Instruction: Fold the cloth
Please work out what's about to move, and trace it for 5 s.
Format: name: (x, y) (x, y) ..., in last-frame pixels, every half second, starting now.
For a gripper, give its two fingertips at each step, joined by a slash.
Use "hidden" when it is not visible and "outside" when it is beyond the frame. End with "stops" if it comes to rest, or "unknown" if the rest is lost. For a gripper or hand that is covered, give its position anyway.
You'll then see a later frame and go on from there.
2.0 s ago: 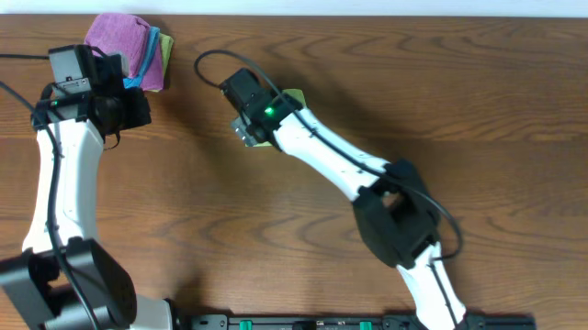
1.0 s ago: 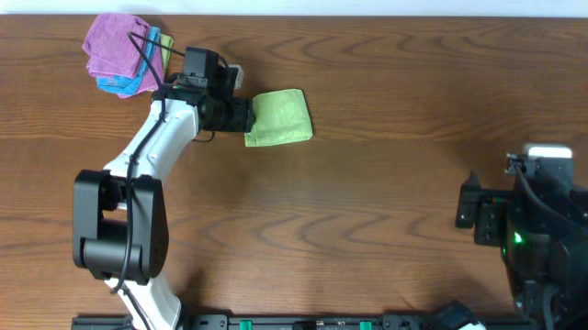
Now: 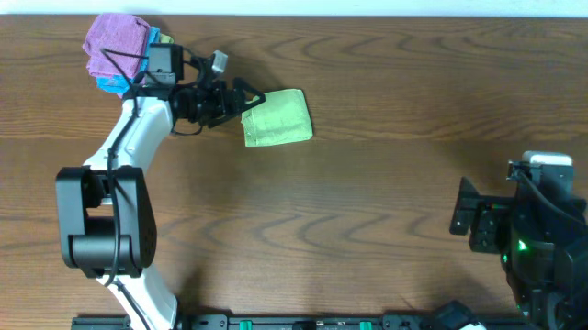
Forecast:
light green folded cloth: (277, 117) (277, 117) (282, 117) (284, 96) (232, 16) (129, 4) (114, 1) (109, 2) (113, 13) (114, 25) (111, 31)
robot's left gripper: (240, 109)/(263, 98) (224, 126)/(246, 111) (256, 134)/(269, 124) (269, 109)/(270, 108) outside outside outside outside outside (108, 35)/(108, 34) (109, 66)/(122, 55)
robot's right gripper: (460, 176)/(532, 181) (459, 179)/(531, 184) (457, 180)/(528, 185) (456, 183)/(527, 188) (455, 183)/(526, 188) (455, 182)/(525, 187) (451, 181)/(520, 188) (444, 179)/(511, 185) (430, 174)/(495, 179) (428, 169)/(493, 174) (428, 165)/(492, 171)

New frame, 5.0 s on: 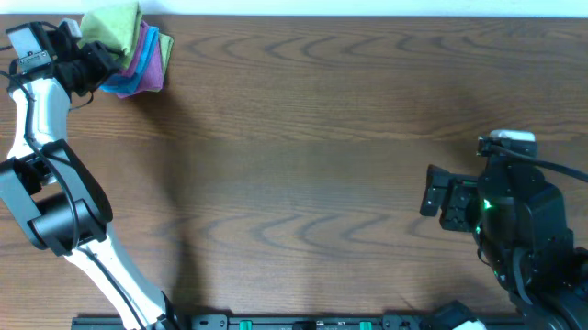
robot's left gripper: (109, 66)/(122, 55) (113, 81)/(125, 69) (82, 64)/(102, 56) (118, 65)/(174, 72) (116, 68)/(172, 74) (109, 70)/(166, 76) (57, 105)/(132, 105) (85, 205)/(151, 201) (113, 211)/(170, 208) (128, 198)/(179, 196) (131, 190)/(181, 188)
robot's right gripper: (428, 165)/(492, 171) (421, 161)/(485, 167) (433, 152)/(501, 156) (481, 204)/(554, 209) stops

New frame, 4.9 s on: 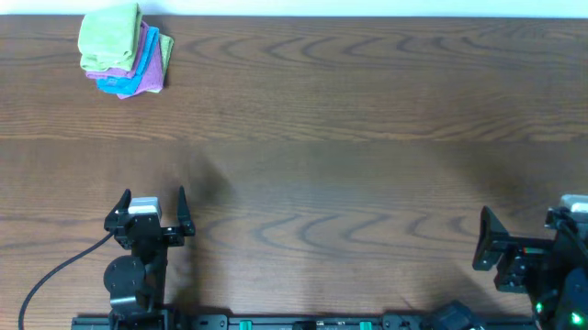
robot's right gripper: (481, 204)/(556, 210) (481, 204)/(556, 210) (481, 204)/(556, 210) (505, 206)/(580, 225) (542, 243)/outside (472, 198)/(531, 213) (442, 197)/(498, 202) (420, 195)/(472, 195) (416, 196)/(466, 197) stops

